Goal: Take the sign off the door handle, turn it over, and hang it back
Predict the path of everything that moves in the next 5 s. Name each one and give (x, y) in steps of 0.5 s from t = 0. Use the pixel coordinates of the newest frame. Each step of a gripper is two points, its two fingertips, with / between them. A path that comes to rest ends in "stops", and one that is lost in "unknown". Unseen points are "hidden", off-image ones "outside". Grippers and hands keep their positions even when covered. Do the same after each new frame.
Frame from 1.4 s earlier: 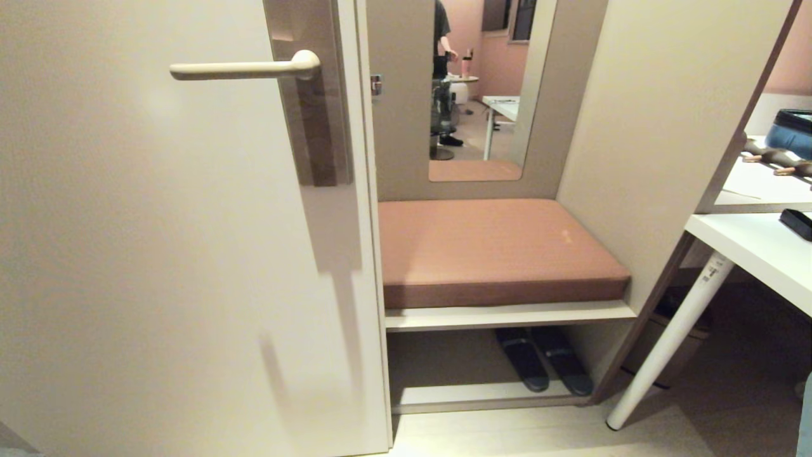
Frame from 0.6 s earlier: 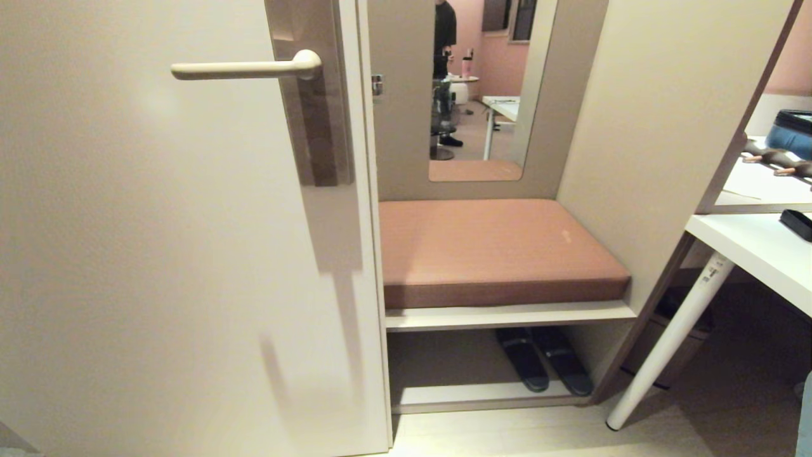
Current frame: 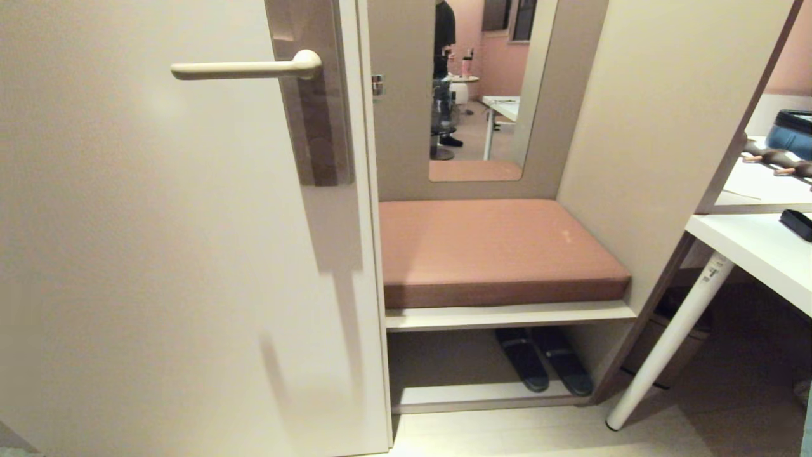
blue door hanger sign: (809, 424) hidden hidden hidden hidden (805, 192) (794, 209) (776, 195) (758, 181) (721, 125) (662, 107)
robot's left gripper: outside outside outside outside outside outside (22, 376)/(24, 377) (143, 345)/(143, 347) (206, 269)/(206, 270) (258, 248)/(258, 249) (324, 188)/(325, 189)
robot's right gripper: outside outside outside outside outside outside outside (798, 234)/(798, 232) (786, 218)/(784, 216) (708, 145)/(706, 144) (625, 136)/(624, 136)

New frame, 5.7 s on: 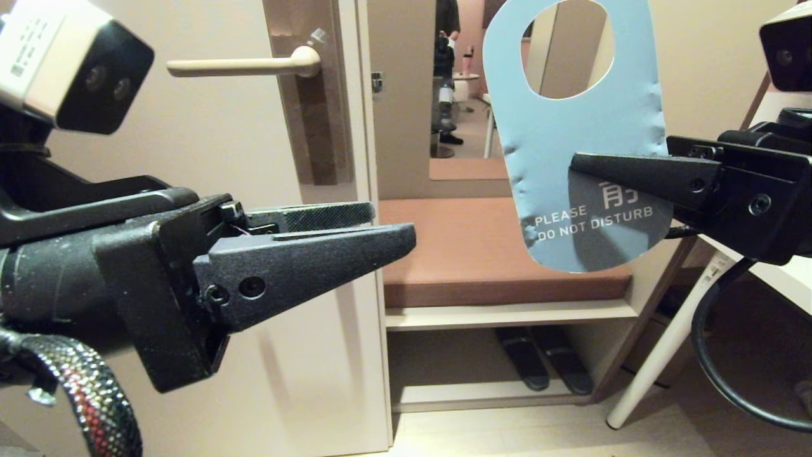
blue door hanger sign: (577, 129) (565, 109) (524, 125) (488, 138) (458, 128) (437, 137) (434, 137) (431, 138) (426, 144) (426, 156) (372, 155)
robot's left gripper: (371, 215)/(413, 238) (408, 229)/(481, 279) (424, 242)/(509, 311) (429, 239)/(517, 314) (445, 221)/(537, 282) (454, 221)/(545, 278) (462, 229)/(527, 270) (488, 243)/(490, 245) (487, 245)/(489, 247) (482, 256)/(484, 258) (435, 250)/(437, 251)
robot's right gripper: (571, 155)/(569, 155) (563, 117)/(562, 116) (516, 158)/(514, 158) (481, 163)/(479, 162) (458, 156)/(457, 156) (432, 171)/(432, 170) (422, 180)/(422, 179) (417, 186)/(416, 185) (409, 190)/(406, 182) (416, 200)/(408, 176) (446, 208)/(433, 180)

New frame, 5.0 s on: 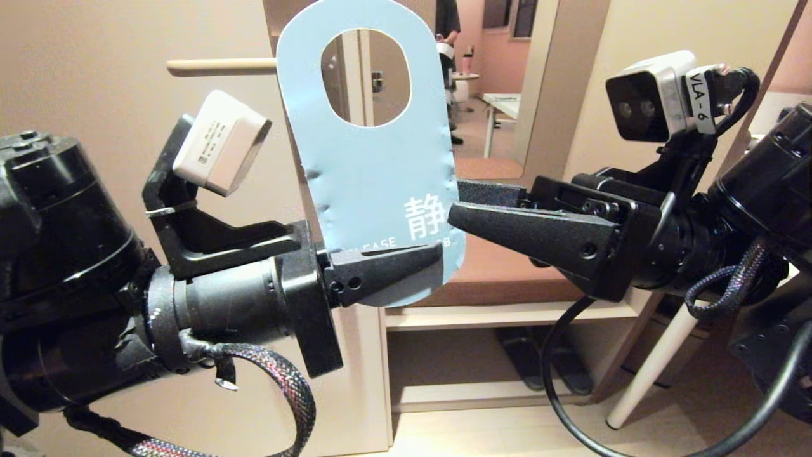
blue door hanger sign: (372, 155) (285, 150) (235, 160) (187, 171) (150, 190) (122, 212) (125, 233) (126, 247) (119, 250) (102, 255) (70, 264)
robot's left gripper: (435, 250)/(437, 251) (363, 237)/(364, 238) (309, 257)/(310, 258) (285, 258)/(286, 259) (263, 265)/(265, 266) (233, 296)/(234, 298) (239, 316)/(239, 318) (237, 322)/(238, 324) (235, 324)/(236, 326) (224, 333)/(225, 336) (200, 343)/(201, 346)
robot's right gripper: (446, 208)/(433, 180) (487, 216)/(476, 184) (505, 174)/(505, 169) (584, 170)/(584, 170) (667, 237)/(668, 236) (728, 320)/(729, 319) (775, 392)/(776, 391) (804, 449)/(805, 449) outside outside outside

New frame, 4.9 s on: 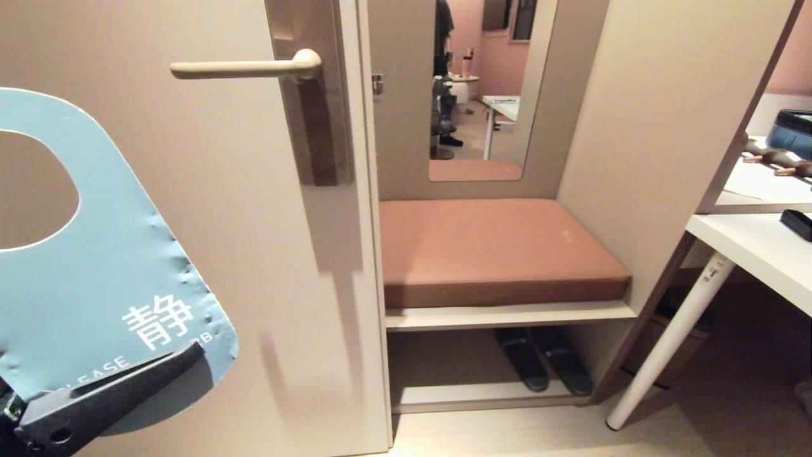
blue door hanger sign: (71, 264) (62, 263) (59, 261) (57, 257) (54, 245) (45, 224) (55, 194) (83, 159) (105, 131) (120, 114) (135, 105)
robot's left gripper: (203, 343)/(203, 345) (195, 343)/(196, 345) (194, 342)/(195, 345) (193, 339)/(193, 342) (184, 317)/(184, 319) (155, 286)/(157, 287) (135, 249)/(137, 249) (157, 212)/(159, 212) (166, 190)/(168, 190) (175, 174)/(177, 174) (184, 162)/(186, 163)

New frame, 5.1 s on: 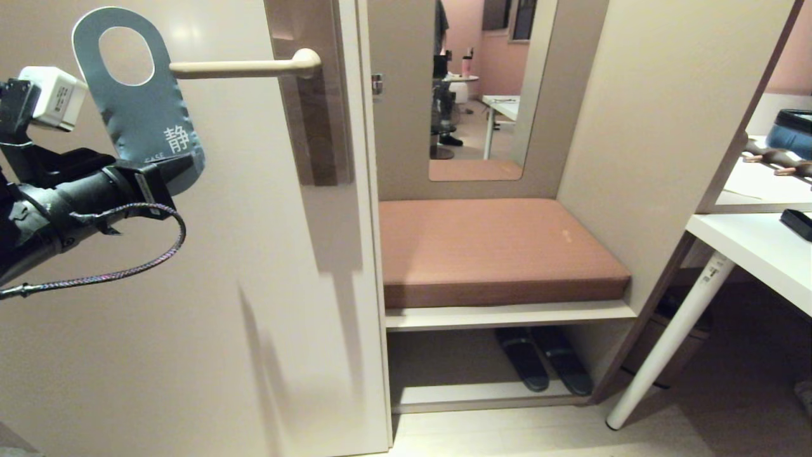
blue door hanger sign: (140, 103) (155, 109) (169, 116) (171, 115) (179, 110) (190, 105) (218, 113) (239, 128) (262, 126) (279, 121) (287, 126)
robot's left gripper: (187, 162)/(189, 162) (195, 165)/(198, 165) (204, 167)/(206, 167) (205, 166)/(207, 166) (209, 162)/(212, 162) (214, 161)/(216, 161) (244, 170)/(246, 170) (257, 179)/(259, 179) (275, 169)/(278, 169) (293, 169)/(295, 169) (301, 175)/(303, 176)

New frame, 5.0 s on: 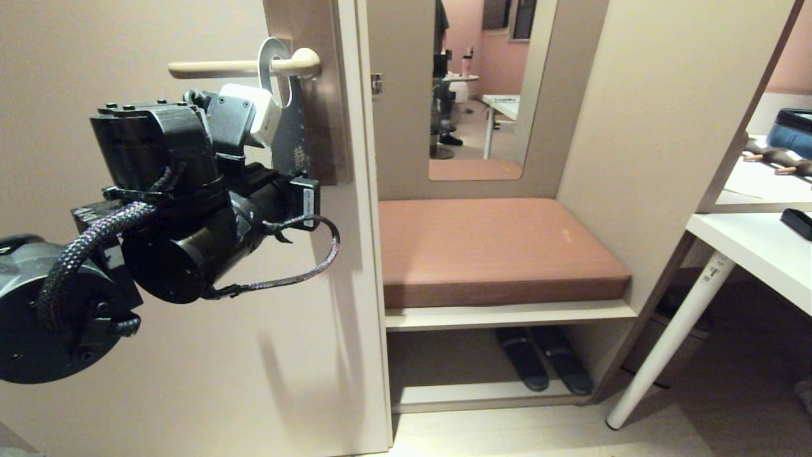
blue door hanger sign: (287, 126) (272, 129) (269, 129) (270, 129) (271, 129) (270, 129) (270, 129) (277, 129) (292, 129) (305, 128) (314, 124)
robot's left gripper: (301, 175)/(303, 176) (284, 173)/(323, 179) (253, 180)/(319, 190) (208, 202)/(290, 217) (171, 214)/(256, 229) (198, 191)/(201, 191) (237, 137)/(239, 137) (262, 147)/(264, 147) (278, 135)/(280, 136) (304, 131)/(306, 132) (319, 122)/(321, 122)

